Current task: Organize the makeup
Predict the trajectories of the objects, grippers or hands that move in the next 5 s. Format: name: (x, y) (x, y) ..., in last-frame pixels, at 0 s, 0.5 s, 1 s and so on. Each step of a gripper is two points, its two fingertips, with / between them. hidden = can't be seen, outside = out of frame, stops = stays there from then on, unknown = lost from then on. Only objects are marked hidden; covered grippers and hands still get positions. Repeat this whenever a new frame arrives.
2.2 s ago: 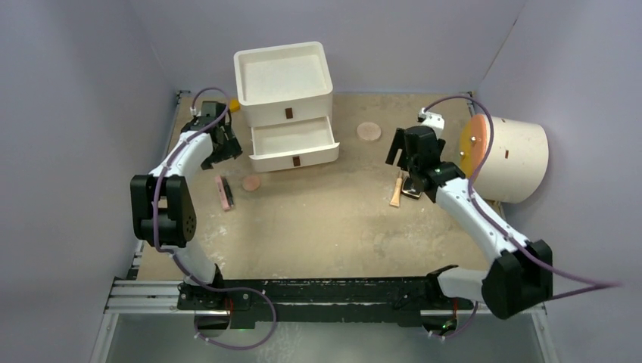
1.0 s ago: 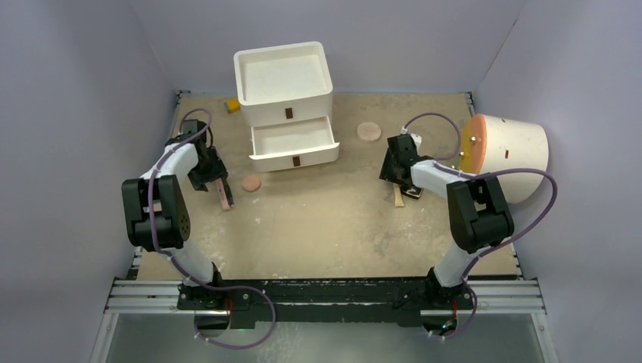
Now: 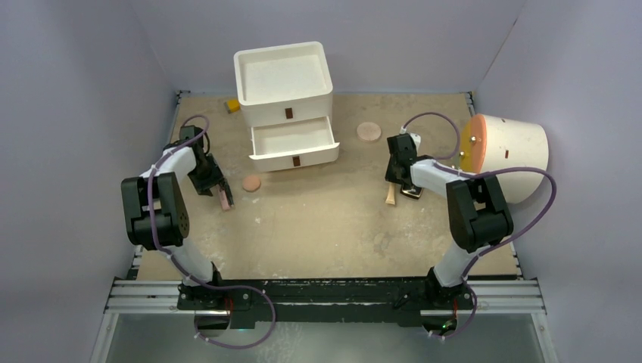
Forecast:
beige makeup tube: (391, 189) (383, 143) (350, 116) (324, 123) (309, 126) (308, 136) (307, 139) (303, 147) hidden (303, 147) (303, 147)
pink makeup stick: (222, 194) (221, 195) (219, 190) (212, 150) (227, 125) (252, 105) (278, 114) (282, 122) (295, 132) (292, 141) (290, 141)
black makeup pen: (229, 193) (244, 188) stops
robot's left gripper: (212, 193)/(221, 188) (218, 194)/(221, 193) (218, 192)/(218, 192) (210, 143)/(211, 143) (229, 123)/(229, 123) (251, 106)/(251, 107) (278, 118)/(278, 119) (280, 123)/(280, 123) (291, 134)/(291, 135) (283, 125)/(293, 138) (267, 77)/(291, 95)
robot's right gripper: (393, 178)/(394, 178) (386, 121)/(387, 121) (346, 103)/(346, 103) (318, 112)/(319, 111) (299, 118)/(299, 118) (298, 134)/(298, 133) (296, 133)/(299, 129) (299, 139)/(309, 121) (326, 110)/(348, 87) (334, 119)/(358, 101) (309, 135)/(333, 117)

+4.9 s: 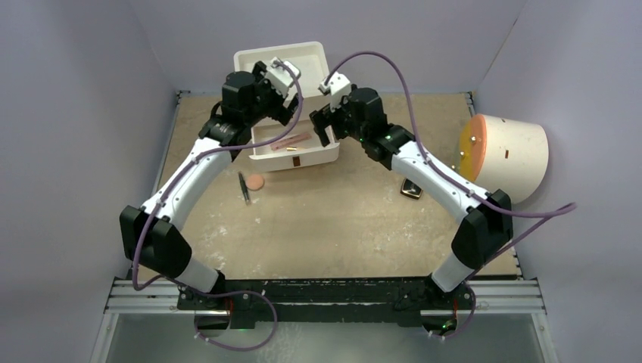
black makeup pen: (244, 188) (244, 188) (244, 188) (243, 187) (237, 178) (227, 155) hidden hidden (285, 132) (292, 147) (290, 148)
robot's left gripper: (273, 83)/(295, 102) (212, 132)/(241, 127) (229, 199)/(250, 189) (233, 200)/(244, 194) (238, 187)/(240, 187) (223, 161)/(225, 160) (228, 98)/(231, 97) (282, 121)/(284, 123) (280, 131)/(282, 134) (275, 113)/(292, 130) (210, 41)/(242, 44)
robot's right gripper: (316, 129)/(340, 112) (302, 144)/(325, 125) (304, 146)/(327, 127) (305, 146)/(328, 127) (305, 147)/(328, 128) (309, 148)/(333, 129) stops

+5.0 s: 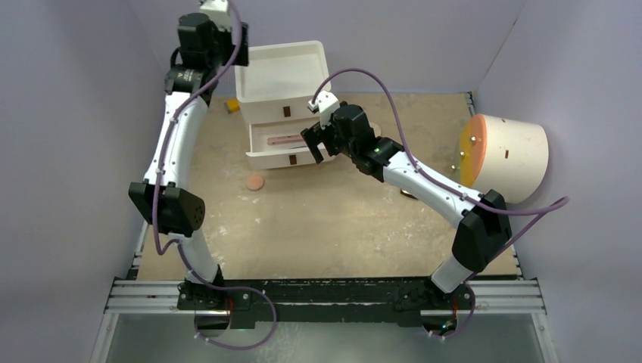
white middle drawer with brown handle: (291, 142) (291, 142) (282, 145) (280, 146) (287, 143) (286, 125) (289, 124) stops
white bottom drawer with brown handle: hidden hidden hidden hidden hidden (287, 140) (291, 141) (292, 141) (293, 141) (295, 143) (300, 150)
robot's left gripper: (215, 42)/(246, 47) (222, 64)/(249, 63) (234, 66)/(236, 66) (233, 66)/(236, 66) (235, 69)/(238, 68) (234, 70)/(238, 69) (239, 71)/(242, 70) stops
robot's right gripper: (311, 146)/(335, 128) (312, 145)/(337, 127) (306, 153)/(329, 135) (286, 175)/(314, 168) (286, 158)/(314, 155) (283, 120)/(310, 116) (296, 144)/(321, 136) (291, 143)/(311, 137) (293, 145)/(301, 142) (299, 146)/(299, 146) (308, 164)/(308, 164)

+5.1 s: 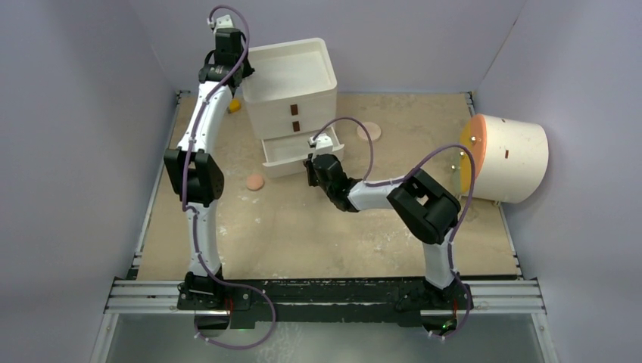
robot's right gripper: (310, 167)/(310, 167) (294, 186)/(313, 178) (249, 192)/(258, 168) (270, 198)/(276, 178) (255, 193)/(260, 170) (249, 194)/(252, 171) (245, 199)/(246, 177) (244, 195)/(245, 176) (260, 186)/(264, 175) (275, 185)/(275, 185) (276, 147)/(276, 147)

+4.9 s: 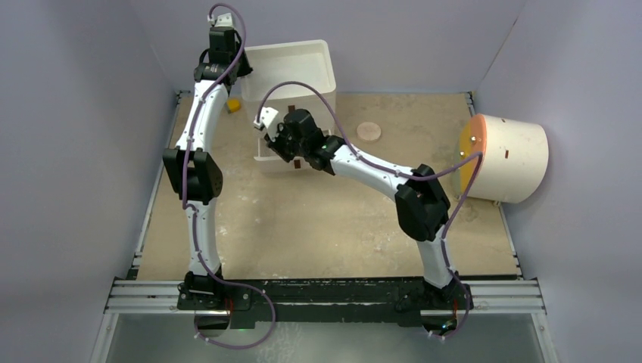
large round beige puff: (369, 131) (369, 131) (369, 131) (369, 131) (369, 131) (369, 131) (370, 131) (346, 134) (320, 138) (313, 142) (306, 150)
robot's right gripper: (275, 148)/(275, 148) (281, 151)/(295, 134) (286, 156)/(302, 135) (345, 106)/(373, 100) (370, 130)/(387, 132) (371, 129)/(381, 131) (375, 130)/(375, 130) (359, 111)/(359, 111) (322, 134)/(322, 134) (318, 135)/(318, 135) (312, 148)/(329, 145)

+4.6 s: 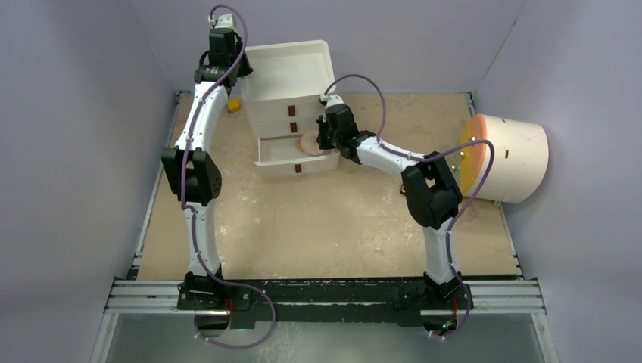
small round peach puff: (303, 144) (291, 147) (291, 147) (290, 148) (289, 149) (289, 149) (288, 149) (288, 149) (288, 149) hidden hidden
large round beige puff: (313, 143) (303, 152) stops
black square compact: (412, 188) (412, 188) (412, 188) (412, 188) (413, 186) (414, 184) (399, 172) (357, 155) (306, 147) (285, 149) (280, 152)
robot's right gripper: (320, 140)/(320, 140) (312, 145)/(332, 140) (369, 106)/(399, 108) (397, 177)/(424, 182) (405, 188)/(430, 197) (403, 181)/(423, 188) (400, 180)/(416, 184) (348, 144)/(367, 144) (299, 147)/(316, 145) (276, 153)/(293, 150) (275, 155)/(293, 152)

